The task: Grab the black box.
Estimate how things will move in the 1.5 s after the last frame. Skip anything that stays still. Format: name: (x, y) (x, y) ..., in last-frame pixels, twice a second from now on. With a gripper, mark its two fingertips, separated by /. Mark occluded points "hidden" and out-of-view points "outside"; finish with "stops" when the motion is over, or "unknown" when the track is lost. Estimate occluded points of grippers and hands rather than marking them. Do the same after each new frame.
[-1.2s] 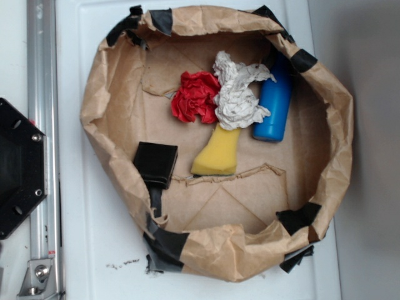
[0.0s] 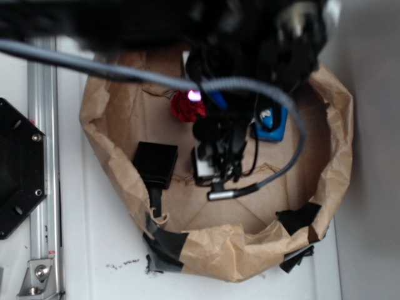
robot gripper: (199, 109)/(245, 112) (154, 149)/(198, 155) (142, 161)/(181, 166) (133, 165)/(169, 168)

